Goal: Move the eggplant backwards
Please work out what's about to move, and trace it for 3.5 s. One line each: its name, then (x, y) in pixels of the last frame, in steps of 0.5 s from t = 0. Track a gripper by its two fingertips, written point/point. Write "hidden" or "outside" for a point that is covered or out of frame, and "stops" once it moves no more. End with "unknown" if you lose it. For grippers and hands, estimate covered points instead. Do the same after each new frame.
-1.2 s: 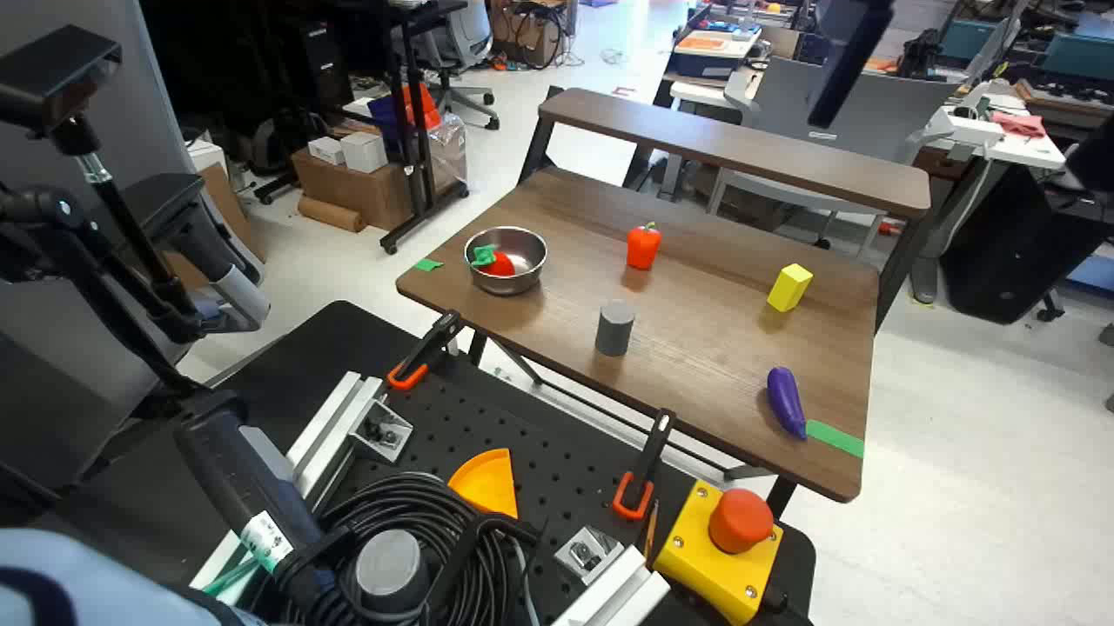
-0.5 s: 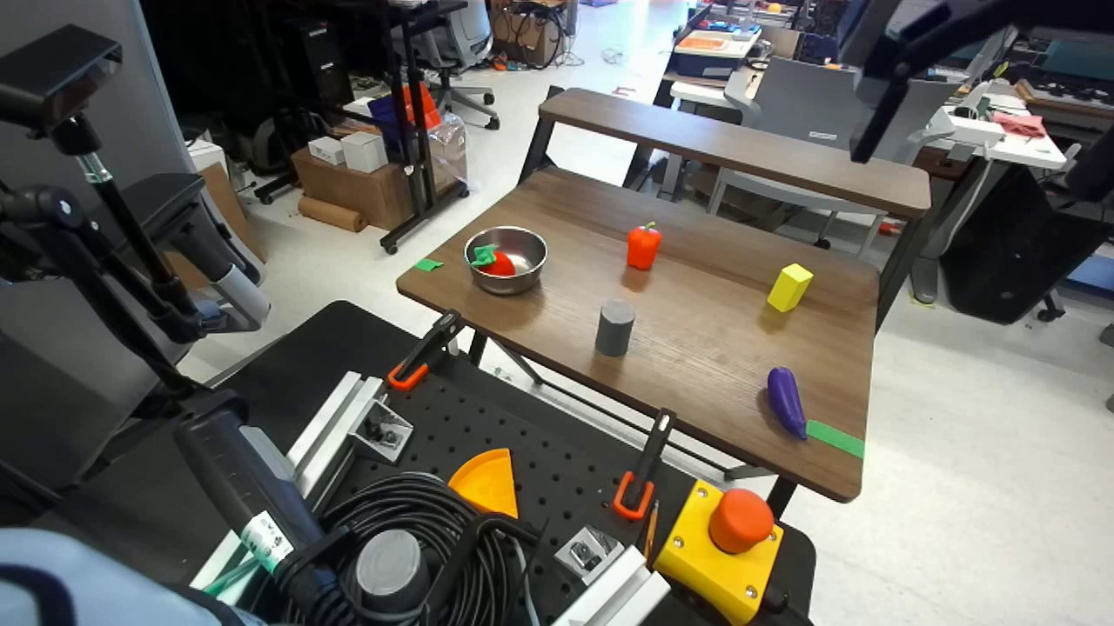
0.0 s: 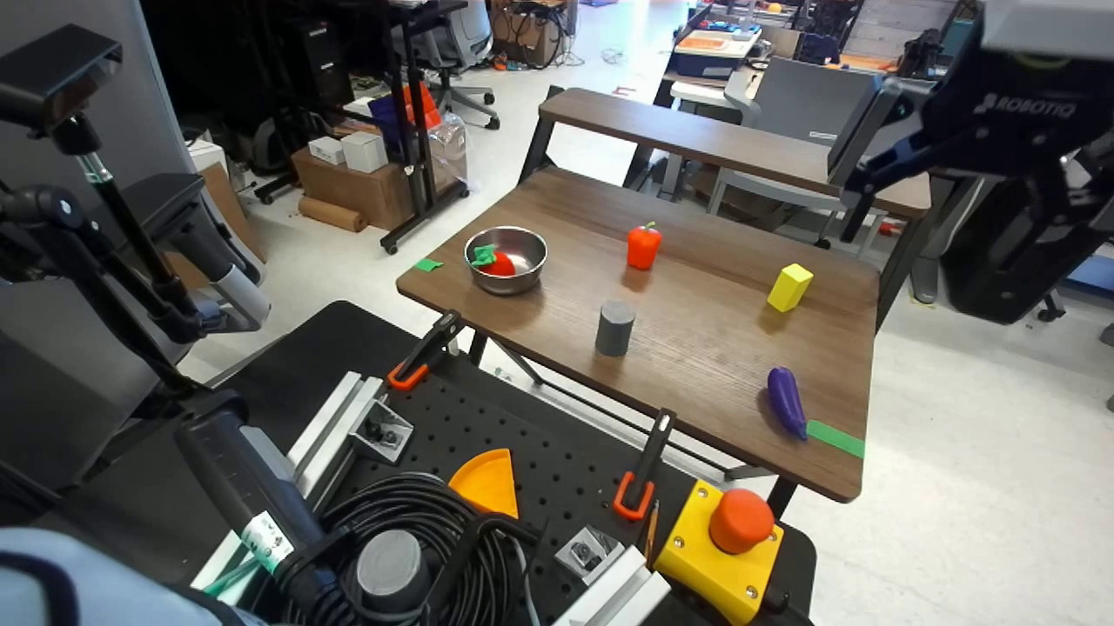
purple toy eggplant: (785, 402) (785, 402) (785, 402) (785, 402) (784, 402) (785, 354) (751, 322) (708, 297)
gripper: (995, 263)/(853, 238) (902, 344)/(803, 319) (861, 389)/(778, 367) (826, 396)/(763, 380) (796, 405)/(768, 397) (800, 369)/(772, 361) (750, 277)/(724, 268) (711, 292)/(689, 283)

